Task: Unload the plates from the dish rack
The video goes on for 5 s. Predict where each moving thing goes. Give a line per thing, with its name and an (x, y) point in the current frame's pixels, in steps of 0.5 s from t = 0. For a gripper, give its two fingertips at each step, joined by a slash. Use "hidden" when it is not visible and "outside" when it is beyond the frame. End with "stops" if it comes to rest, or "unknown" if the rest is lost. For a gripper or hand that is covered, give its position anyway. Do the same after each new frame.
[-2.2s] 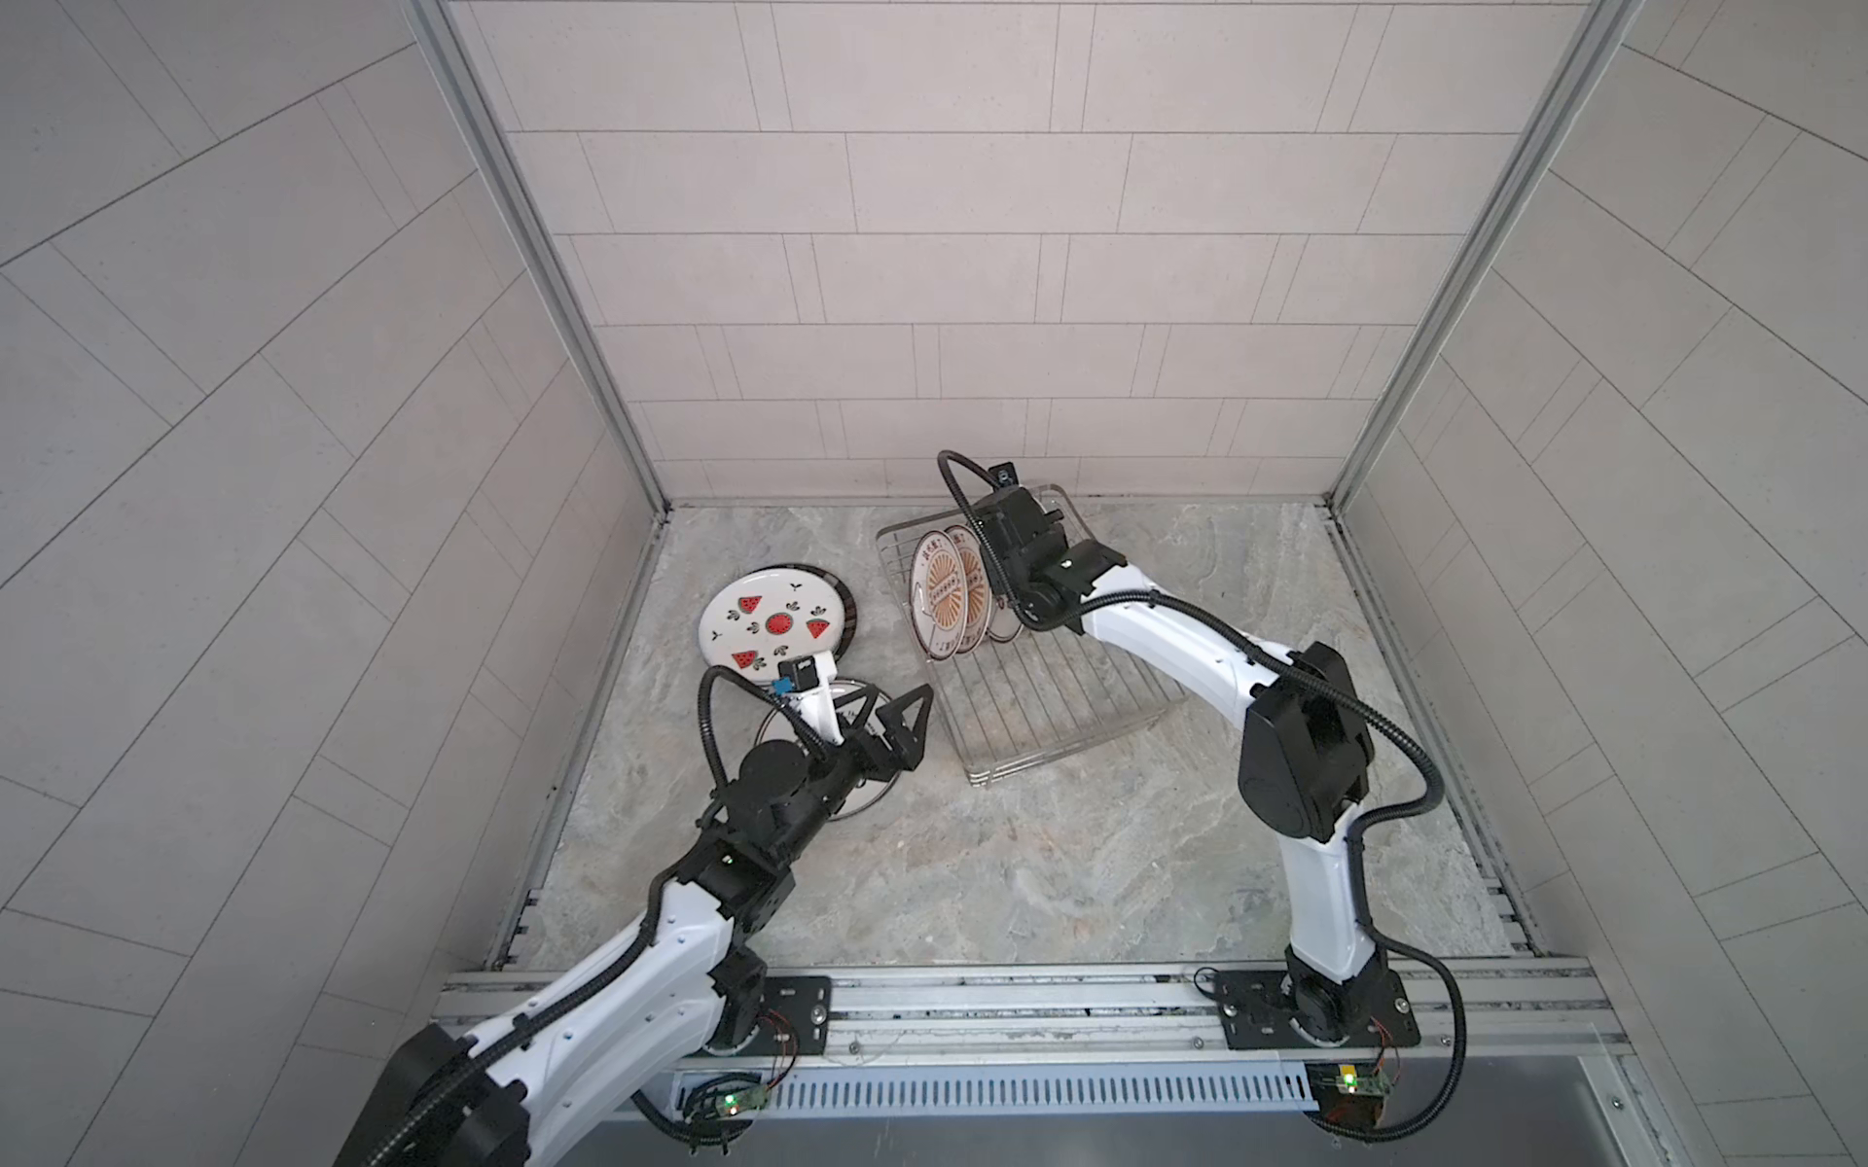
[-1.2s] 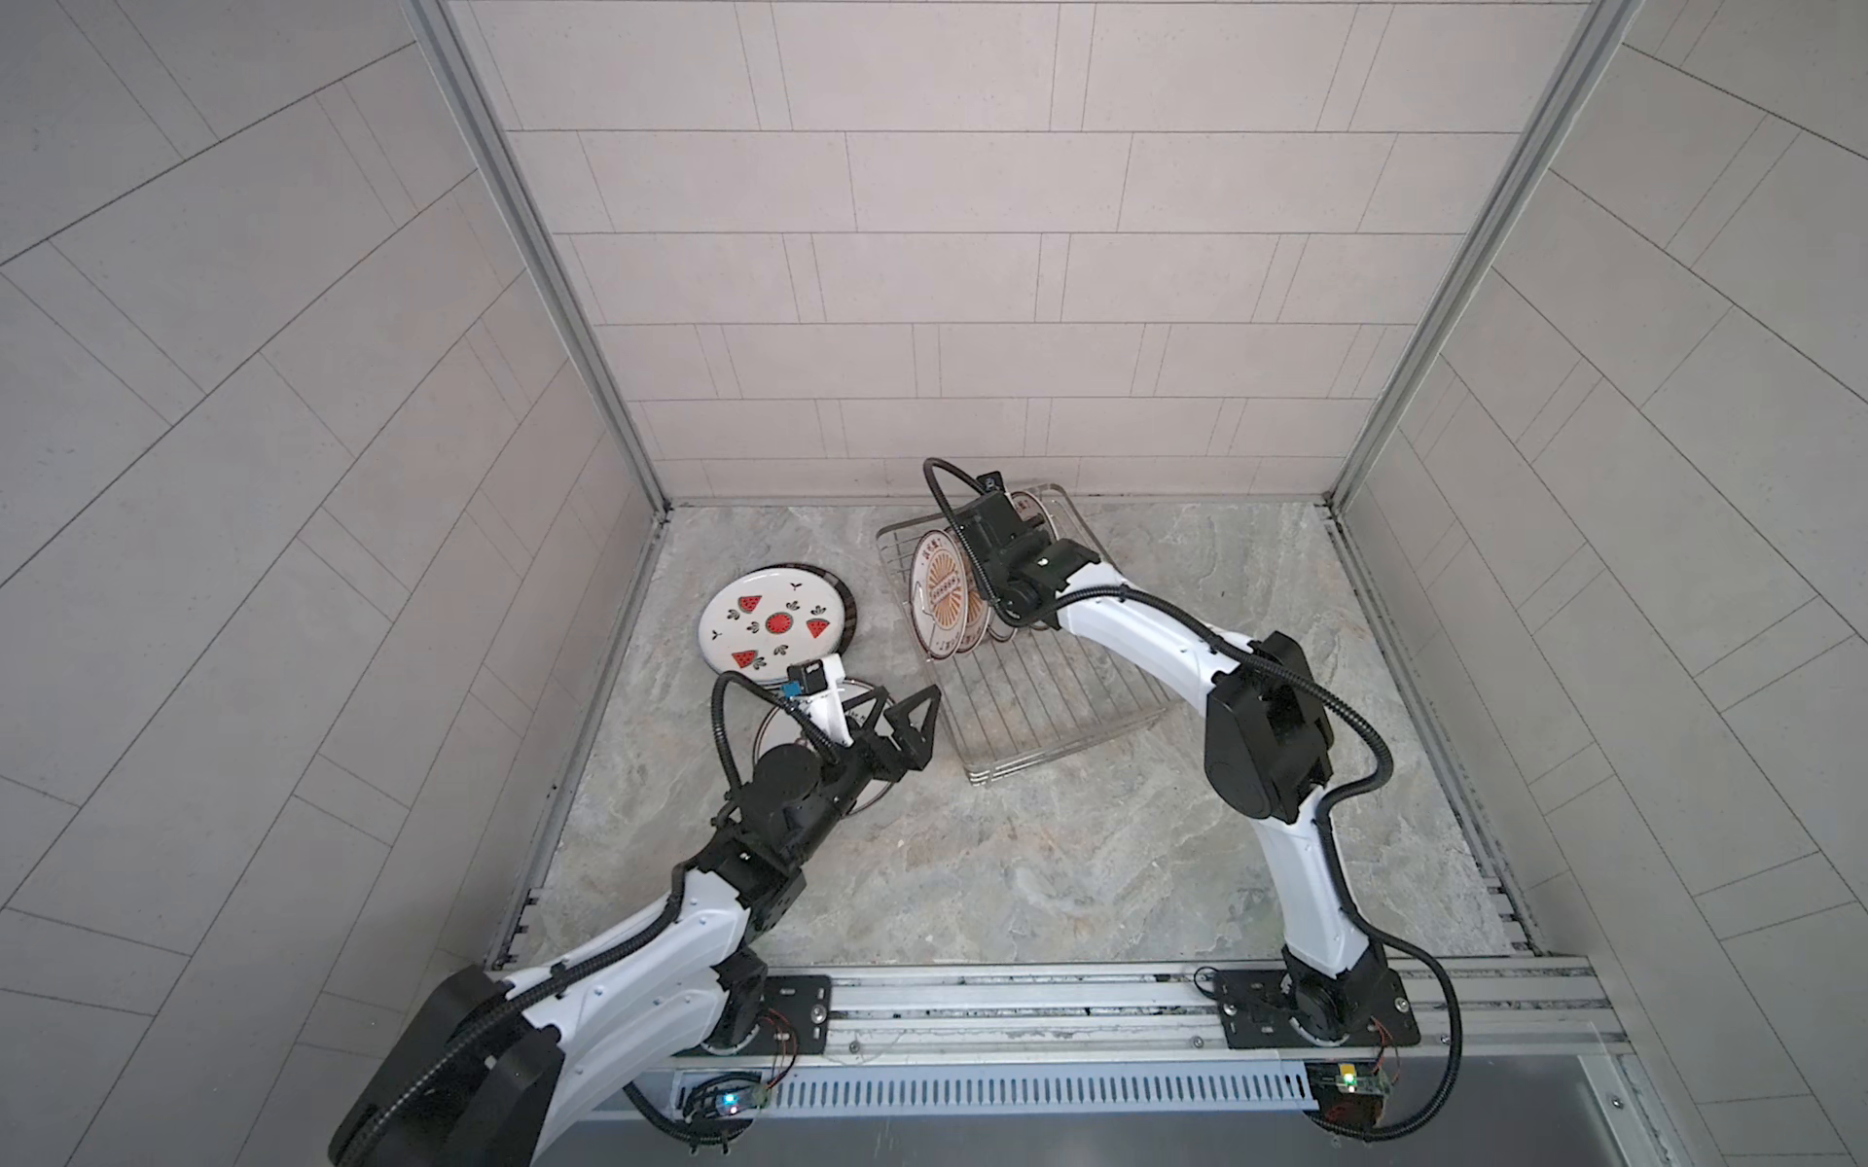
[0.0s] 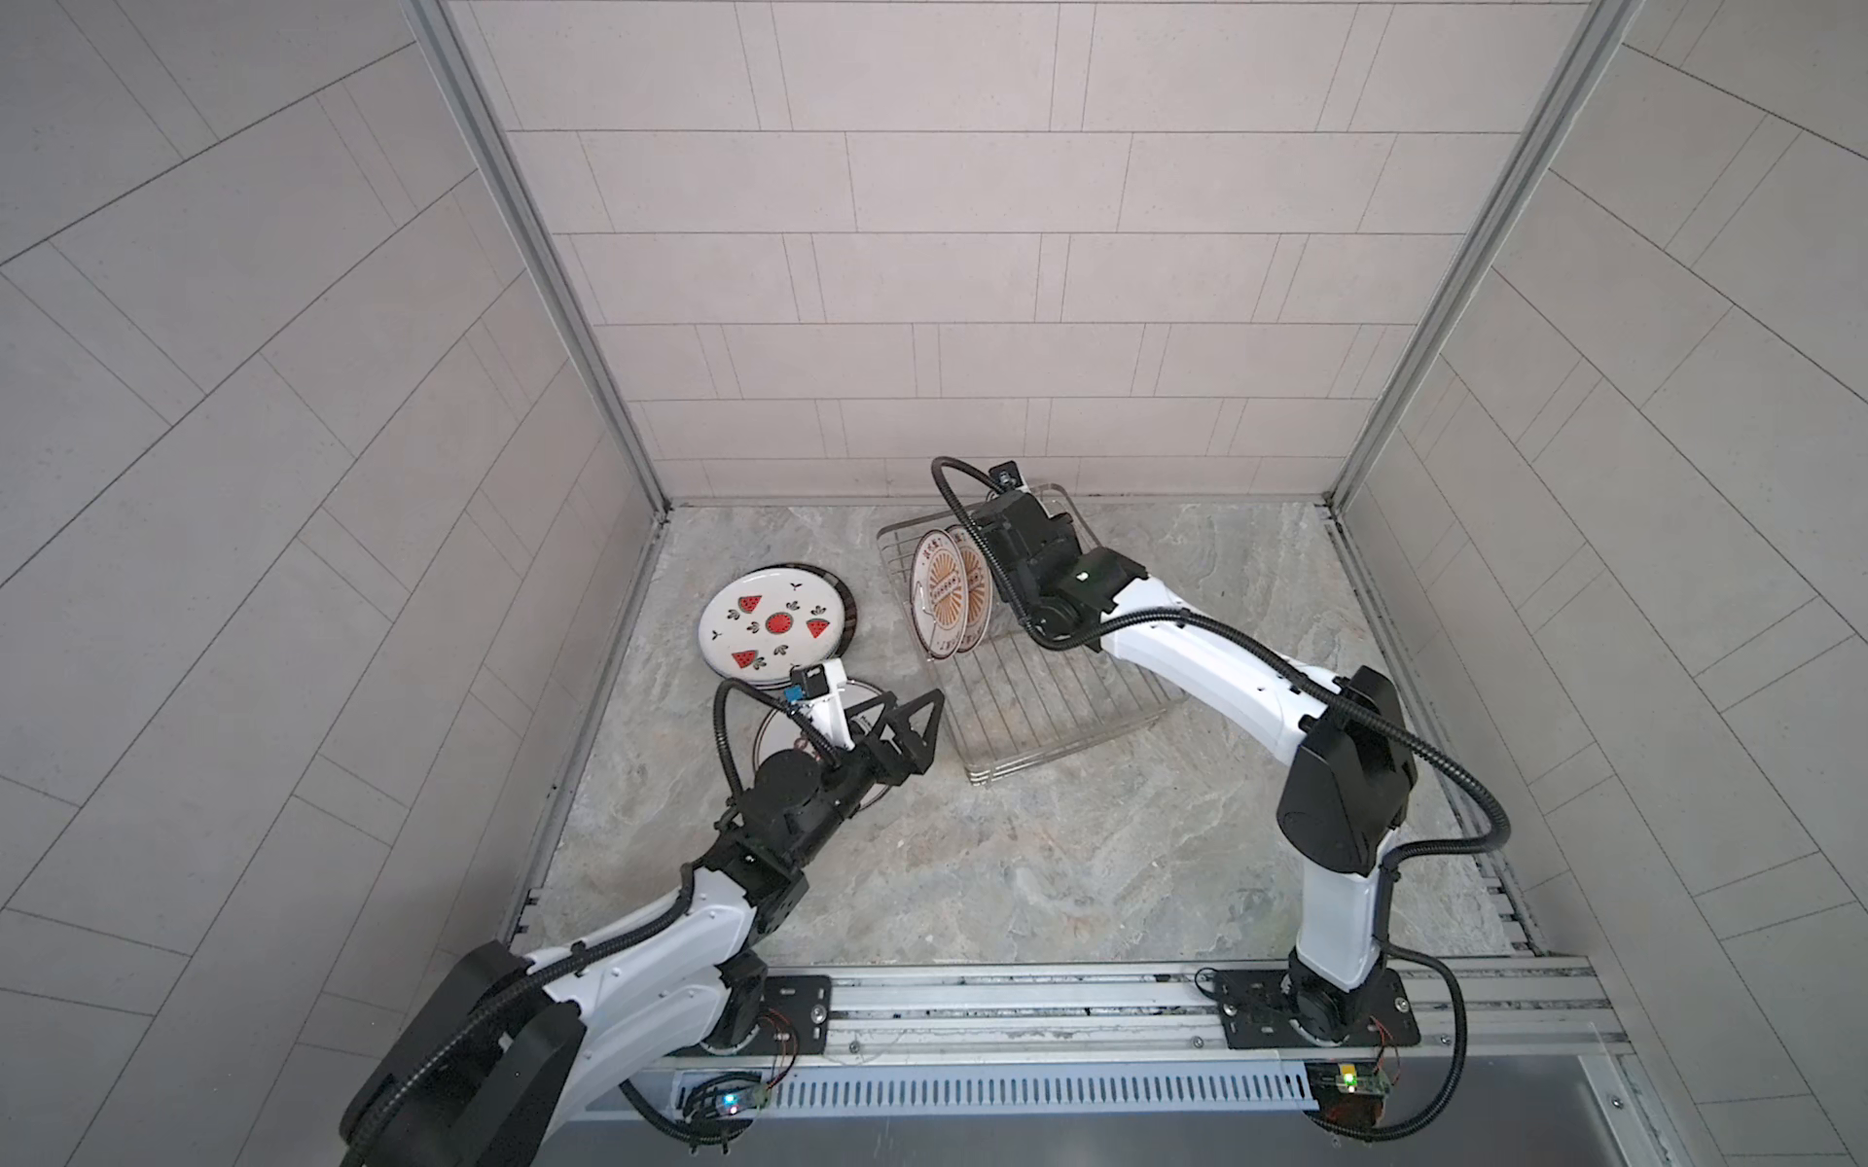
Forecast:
white plate with red characters: (1010, 569) (1045, 581) (1052, 631) (1044, 655) (1030, 665) (1032, 662) (1036, 662) (1011, 642) (963, 610) (896, 604) (835, 660)
left gripper: (890, 694)/(943, 694) (905, 697)/(952, 703) (911, 697)/(958, 718) (936, 697)/(968, 714) (969, 697)/(981, 700) (967, 683)/(976, 688) (969, 683)/(981, 686) (948, 668)/(959, 672) (908, 648)/(919, 651) (849, 651)/(858, 654) (801, 710)/(810, 713)
right gripper: (998, 560)/(1007, 557) (1039, 589)/(1045, 595) (1072, 609)/(1078, 617) (1075, 621)/(1079, 630) (1062, 630)/(1065, 639) (1057, 632)/(1060, 641) (1039, 651)/(1042, 659) (1039, 662)/(1062, 660) (1027, 700)/(1092, 674) (1016, 697)/(1086, 671) (954, 704)/(1020, 676)

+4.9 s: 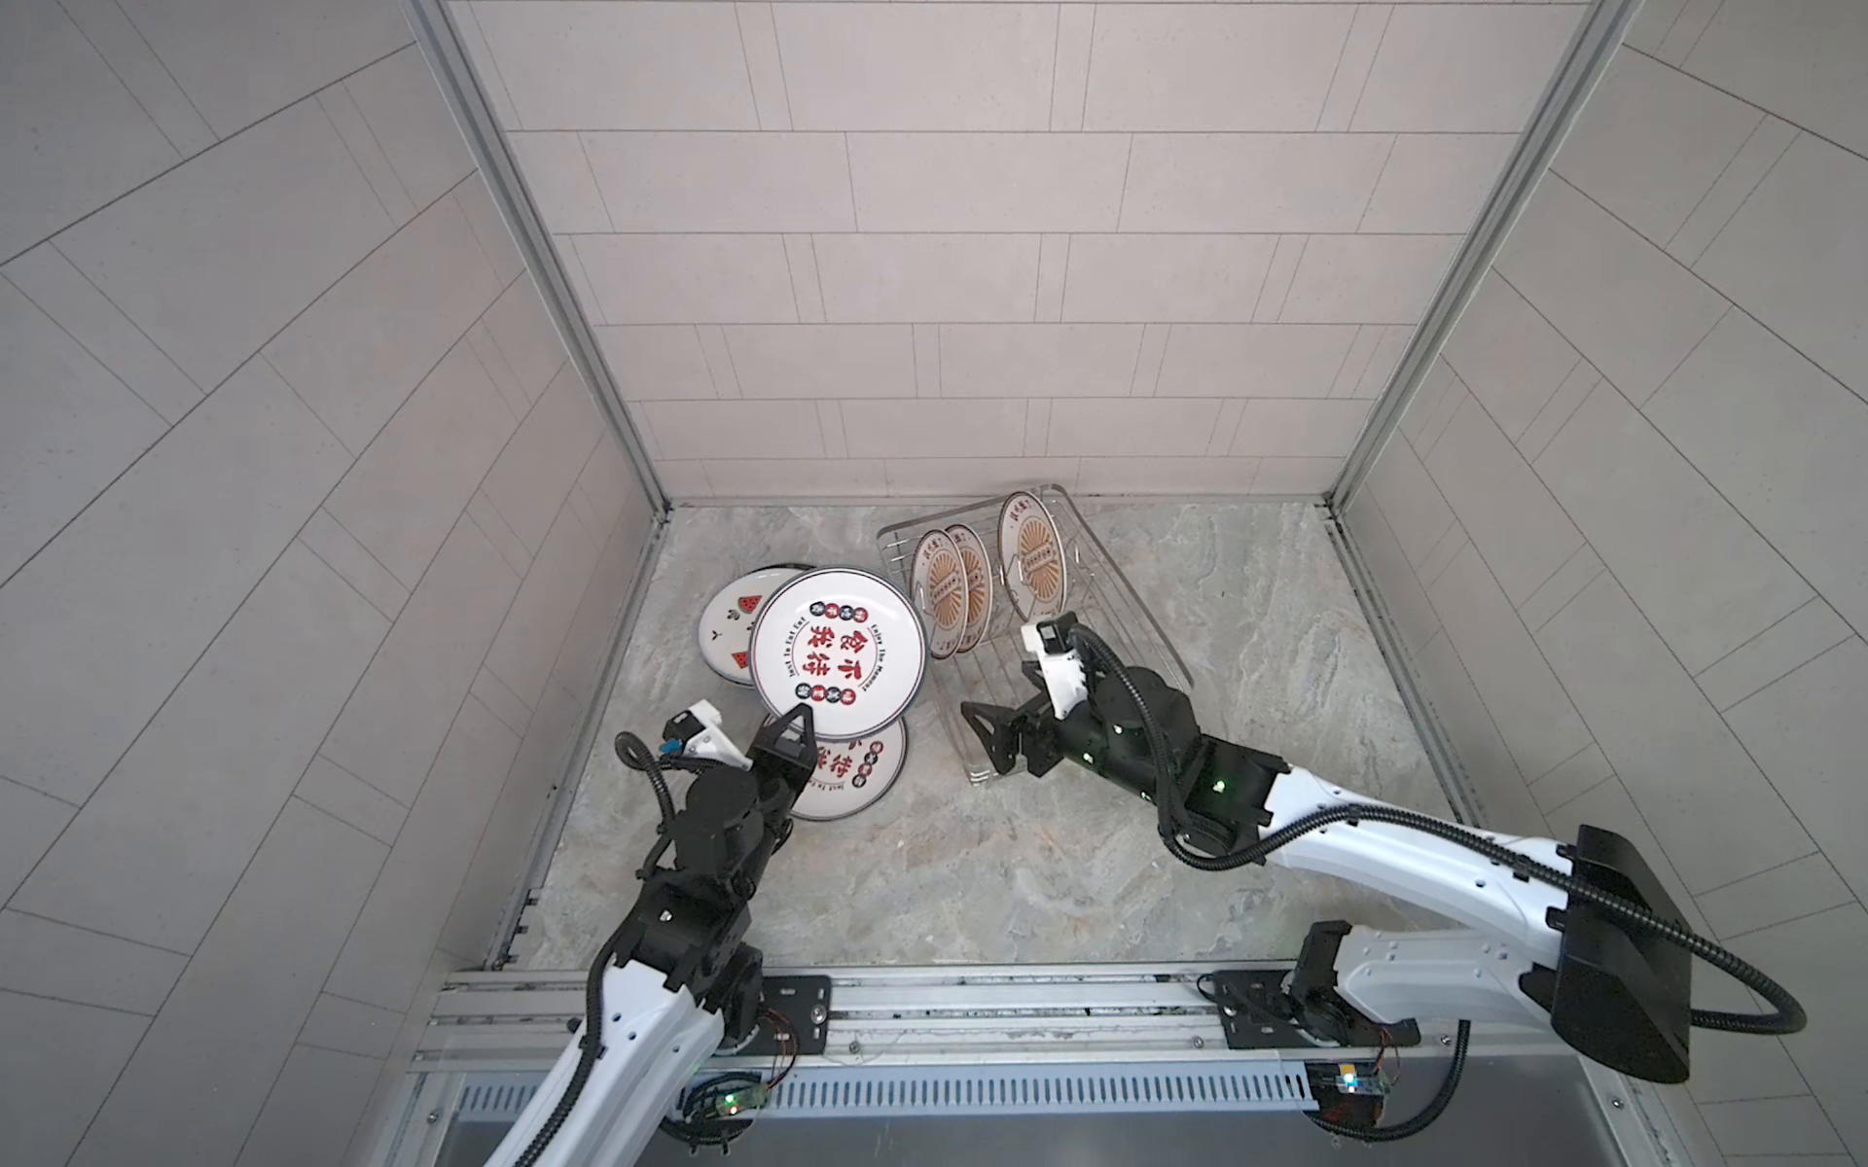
white plate with red characters: (838, 654) (820, 702) (823, 737) stops
left gripper: (803, 703)/(811, 706) (790, 752)/(801, 755) (786, 783)/(798, 785) (791, 785)/(803, 788) (792, 785)/(804, 790) (795, 768)/(810, 789) (805, 760)/(825, 775) (842, 732)/(873, 736) (879, 704)/(922, 697) (923, 686)/(972, 694) (940, 679)/(989, 694)
right gripper: (960, 703)/(1027, 674) (911, 708)/(973, 687) (890, 723)/(951, 702) (887, 729)/(949, 709) (887, 730)/(949, 709) (888, 732)/(950, 711) (919, 704)/(979, 687) (975, 650)/(1032, 640) (1032, 597)/(1085, 593) (1024, 562)/(1068, 557) (1014, 549)/(1051, 541)

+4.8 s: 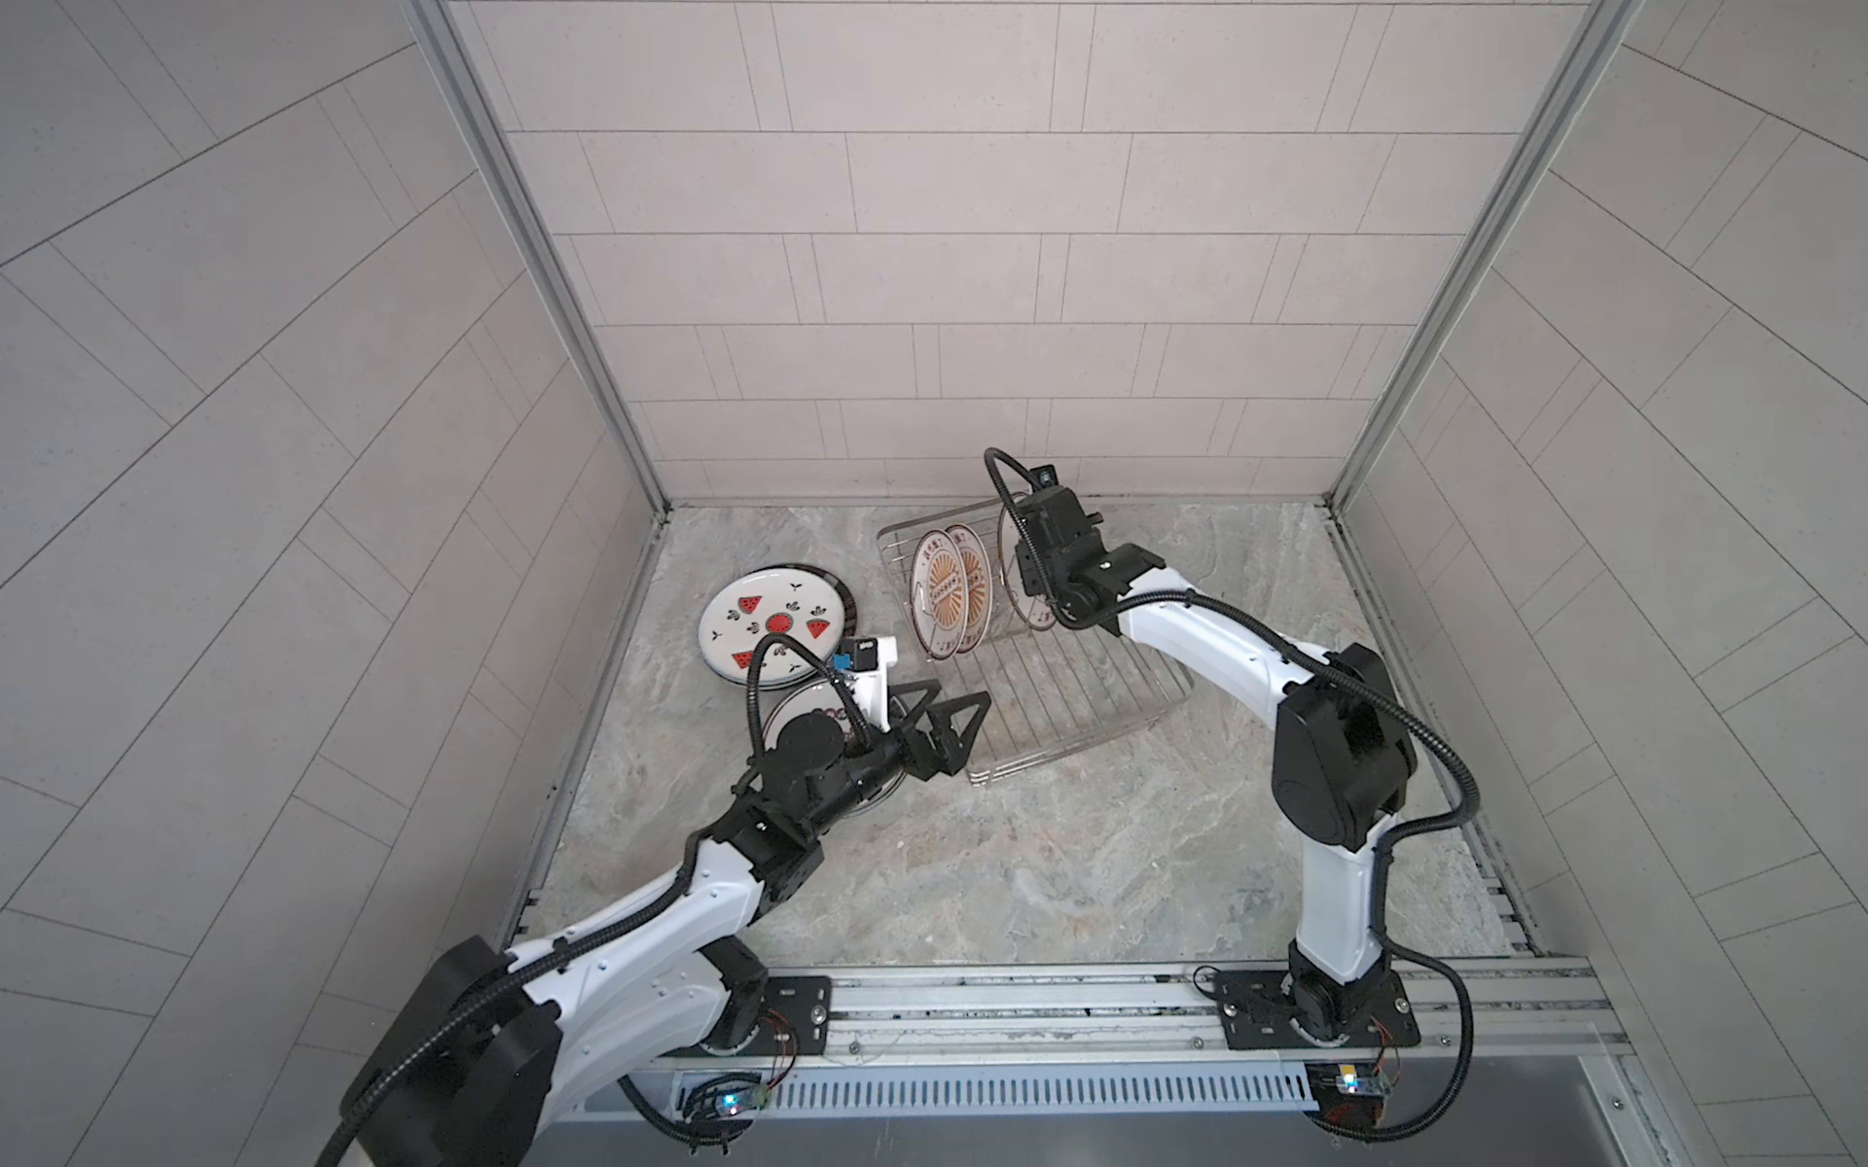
large orange sunburst plate: (1030, 557) (1030, 557) (1030, 555) (1043, 551) (1068, 559) (1081, 602) (1057, 648) (1031, 677) (1016, 694) (1004, 698) (963, 671)
left gripper: (940, 683)/(989, 697) (940, 675)/(989, 690) (932, 671)/(982, 686) (922, 676)/(975, 689) (919, 681)/(973, 694) (924, 684)/(975, 702) (934, 689)/(976, 707) (950, 696)/(974, 708) (958, 703)/(967, 708) (946, 711)/(955, 716) (909, 692)/(918, 698)
right gripper: (1016, 551)/(1057, 543) (1013, 546)/(1044, 540) (1023, 548)/(1034, 545) (1044, 552)/(1053, 551) (1088, 572)/(1095, 575) (1133, 605)/(1137, 612) (1128, 636)/(1130, 645) (1109, 665)/(1109, 673) (1096, 677)/(1098, 686) (1064, 701)/(1108, 666) (1038, 715)/(1090, 675)

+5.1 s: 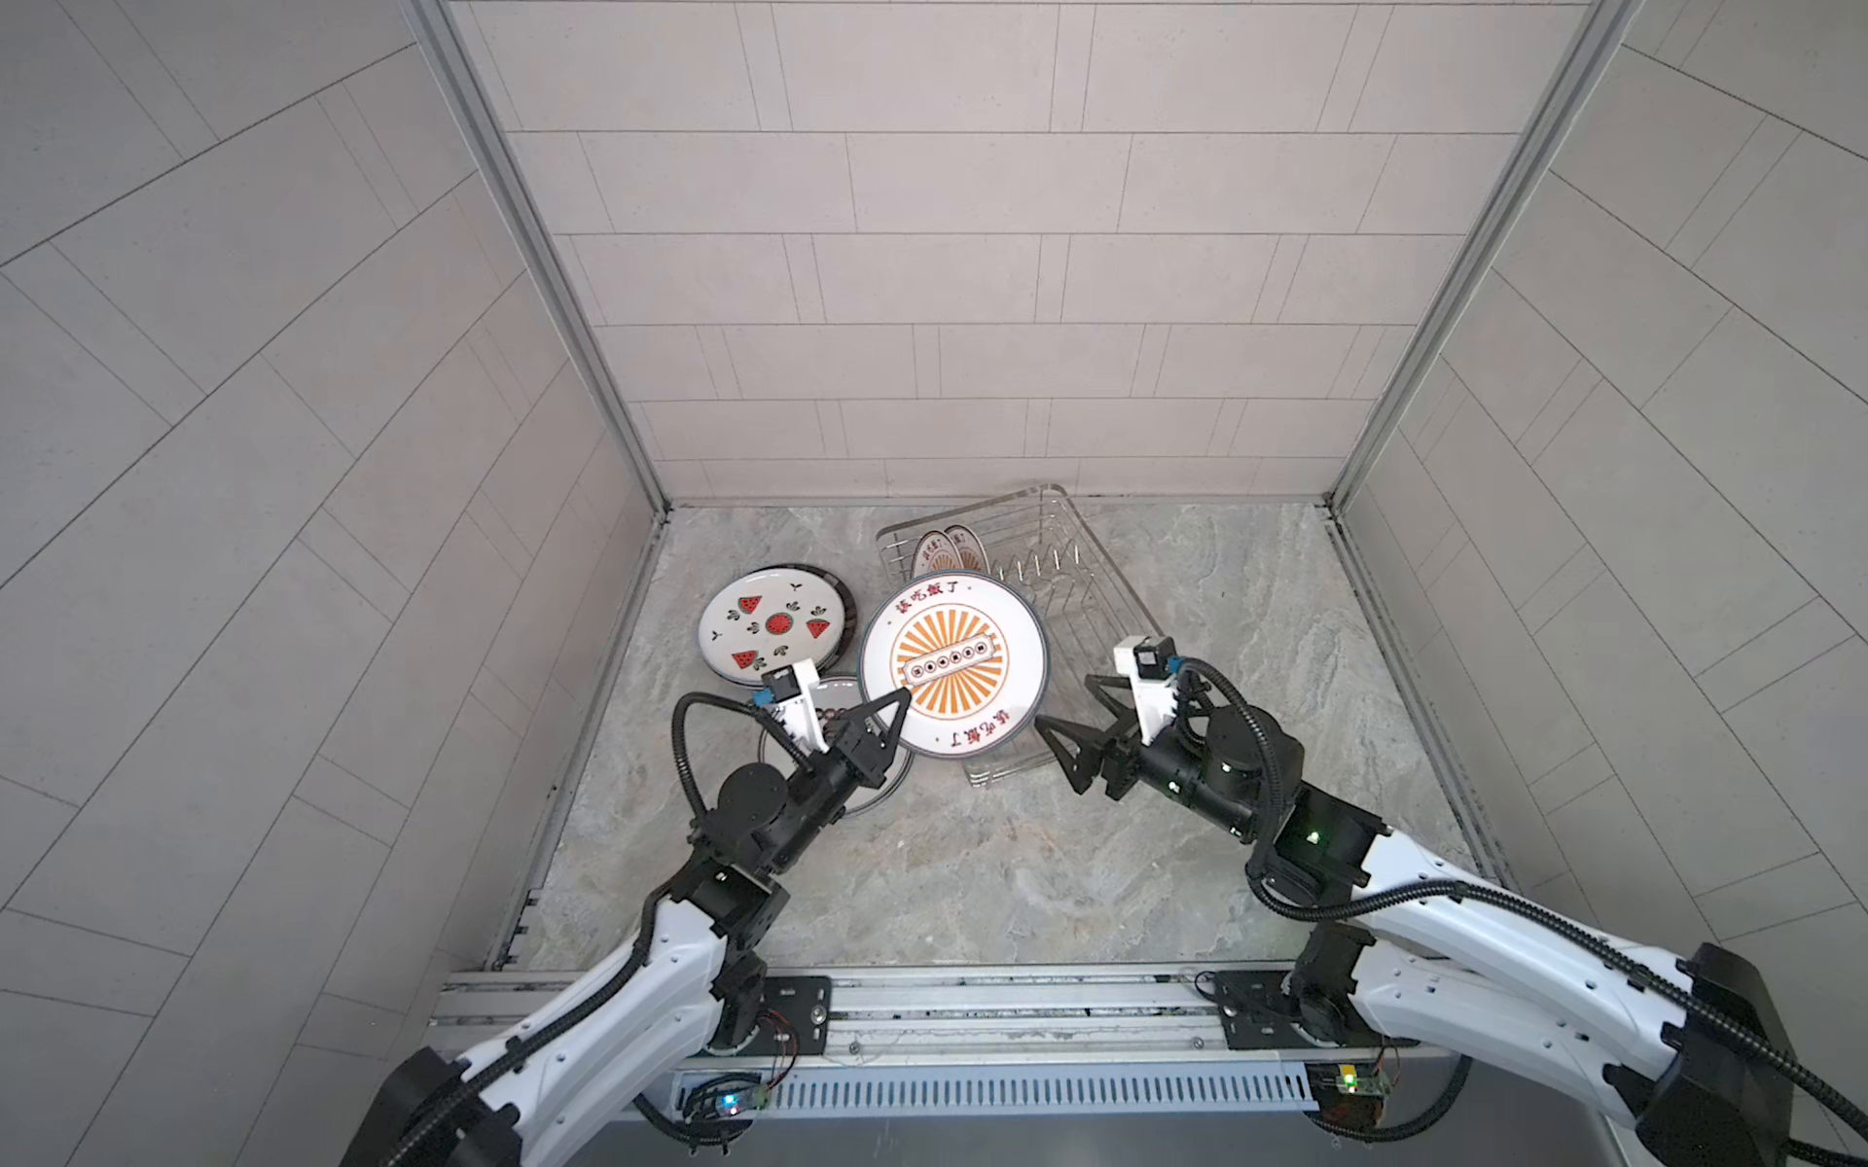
large orange sunburst plate: (954, 665) (883, 664) (821, 692) (816, 717) (826, 730) (829, 733) stops
left gripper: (902, 689)/(911, 694) (842, 700)/(851, 703) (795, 734)/(803, 737) (793, 759)/(801, 761) (803, 767)/(812, 770) (806, 768)/(814, 770) (806, 771)/(814, 774) (806, 773)/(816, 778) (799, 764)/(815, 781) stops
right gripper: (1033, 718)/(1086, 677) (962, 746)/(1015, 703) (902, 744)/(957, 715) stops

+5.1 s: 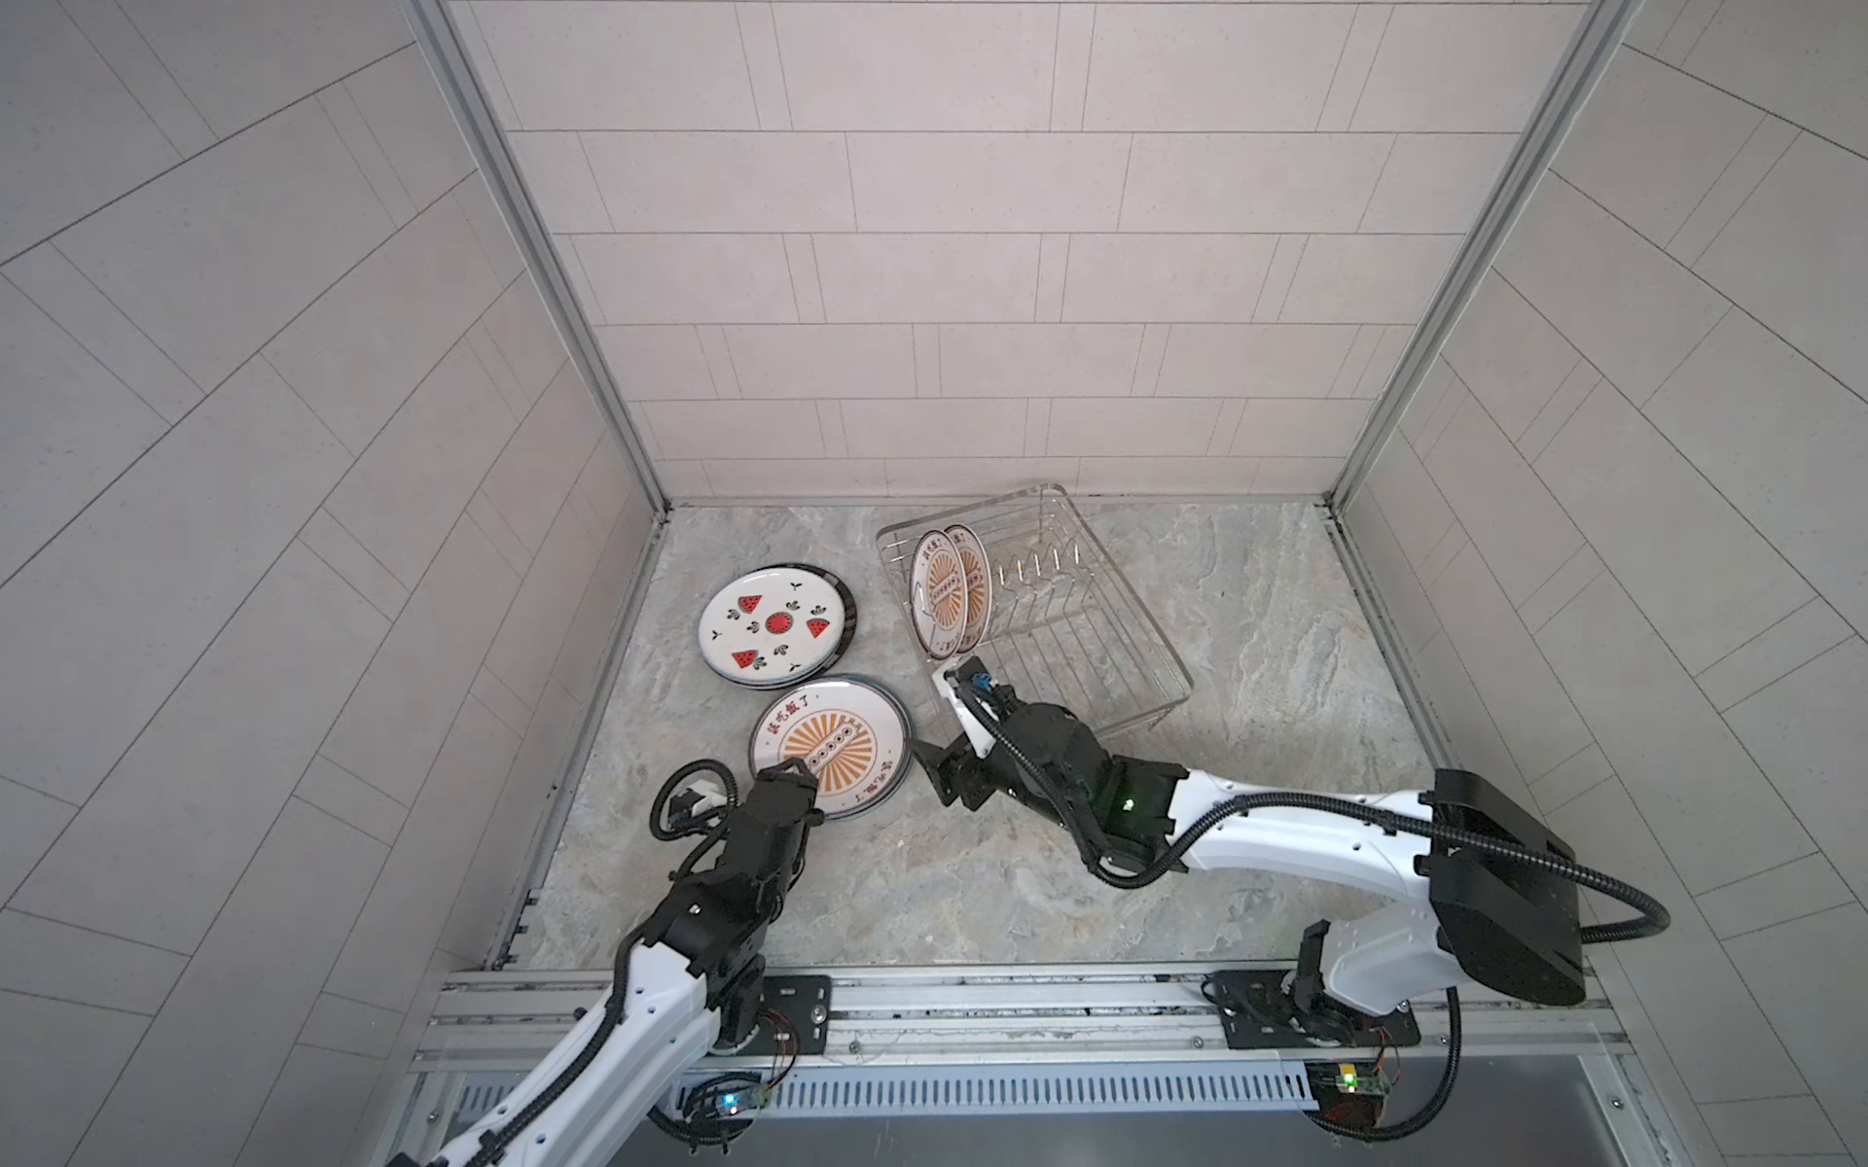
left gripper: (791, 756)/(814, 779) (789, 758)/(814, 781) (786, 761)/(814, 784) (783, 745)/(814, 773) (768, 743)/(800, 775) (785, 735)/(835, 697) (861, 677)/(916, 668) (855, 677)/(908, 674) (851, 682)/(904, 678) stops
right gripper: (908, 741)/(963, 718) (908, 741)/(963, 718) (910, 741)/(965, 718) (918, 725)/(973, 704) (936, 695)/(991, 682) (946, 595)/(998, 592) (914, 575)/(960, 566) (919, 575)/(960, 566) (923, 571)/(949, 564) (926, 567)/(937, 564) (944, 571)/(953, 568)

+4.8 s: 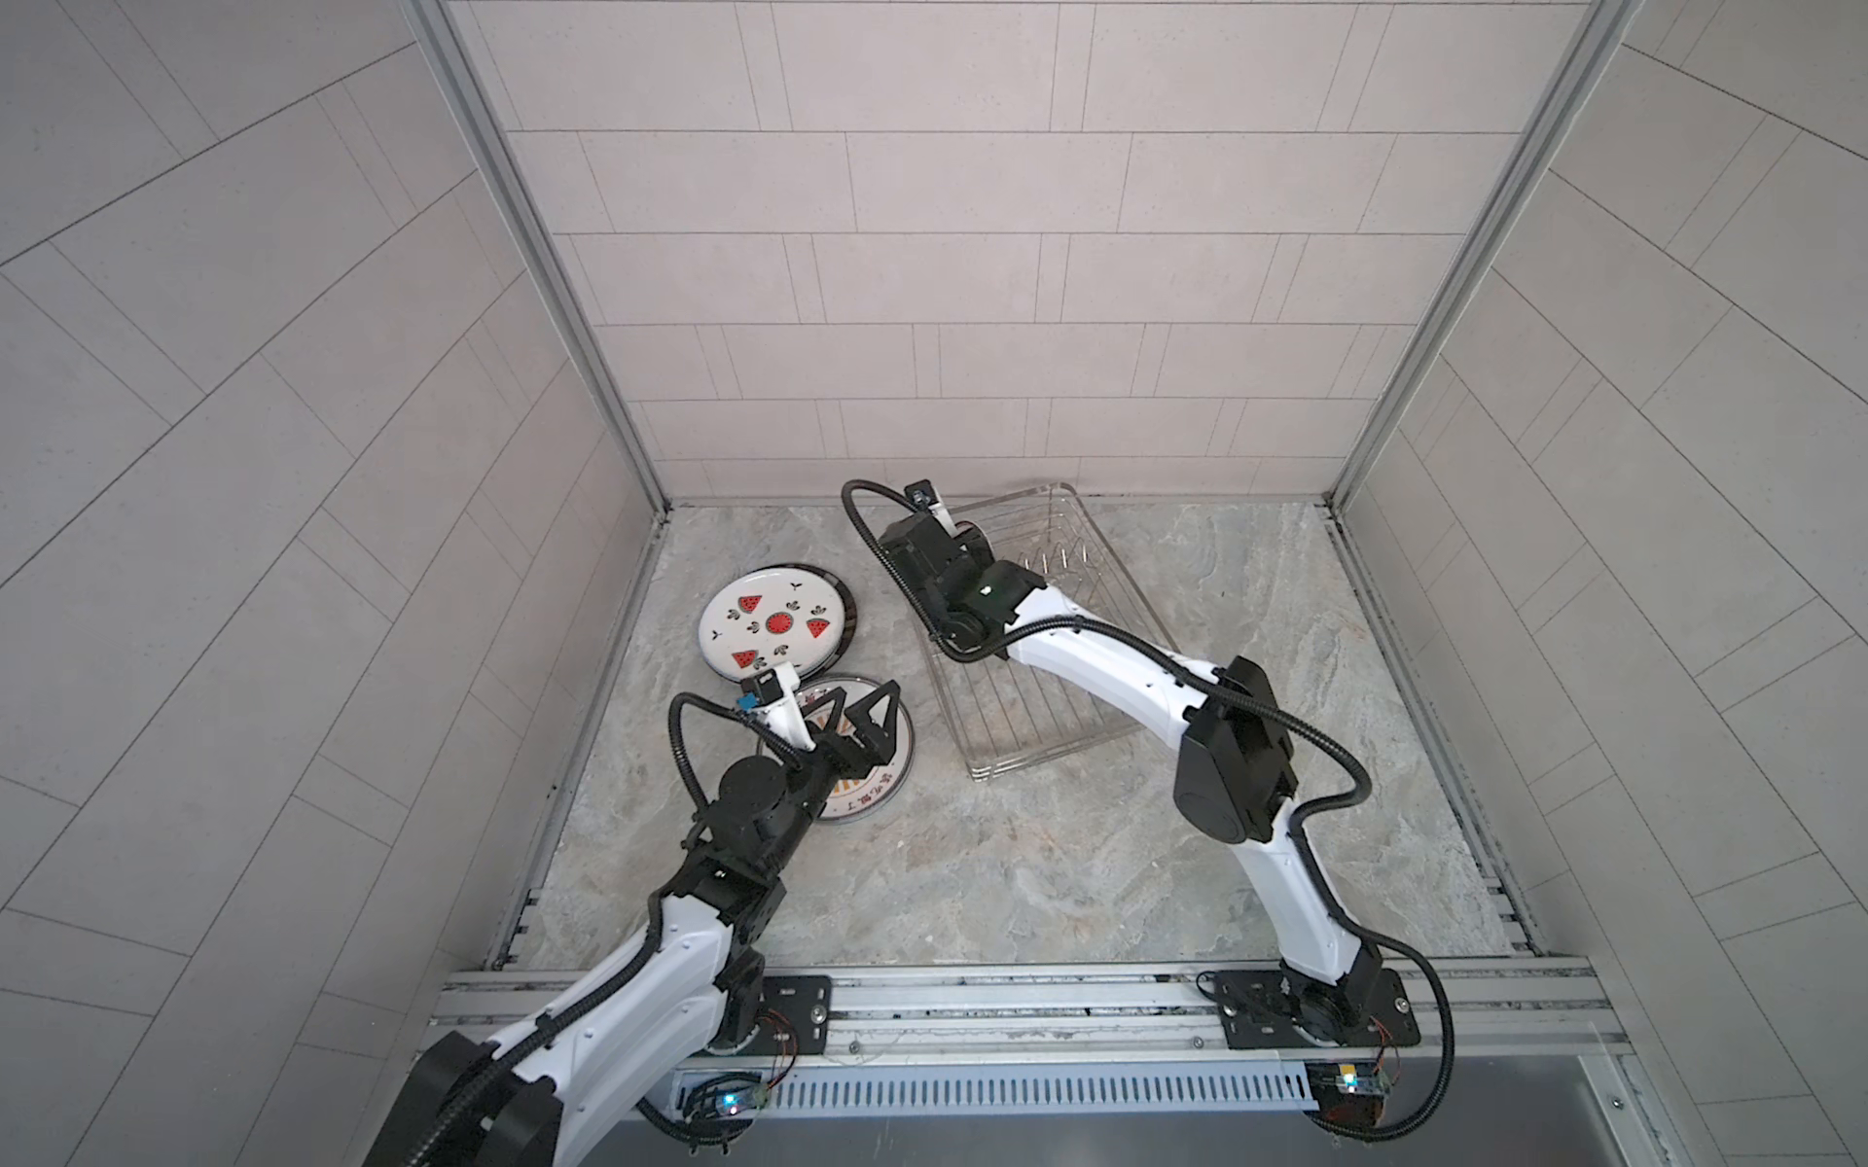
small orange sunburst plate: hidden (974, 596) (1002, 656) (1008, 695) (994, 707) (990, 708) (950, 693) (890, 674) (852, 682) (834, 708) (831, 727)
left gripper: (844, 689)/(896, 683) (853, 690)/(904, 690) (880, 696)/(921, 707) (907, 710)/(934, 721) (932, 720)/(945, 725) (936, 719)/(947, 725) (900, 712)/(911, 717) (849, 703)/(858, 707) (816, 716)/(825, 719) (801, 743)/(810, 746) (801, 760)/(810, 763)
right gripper: (928, 563)/(937, 560) (976, 591)/(984, 589) (1025, 628)/(1029, 633) (1044, 654)/(1047, 663) (1030, 664)/(1033, 673) (1020, 676)/(1034, 671) (1001, 686)/(1036, 668) (979, 694)/(1036, 668) (947, 724)/(1005, 689) (922, 742)/(976, 704) (913, 744)/(967, 708)

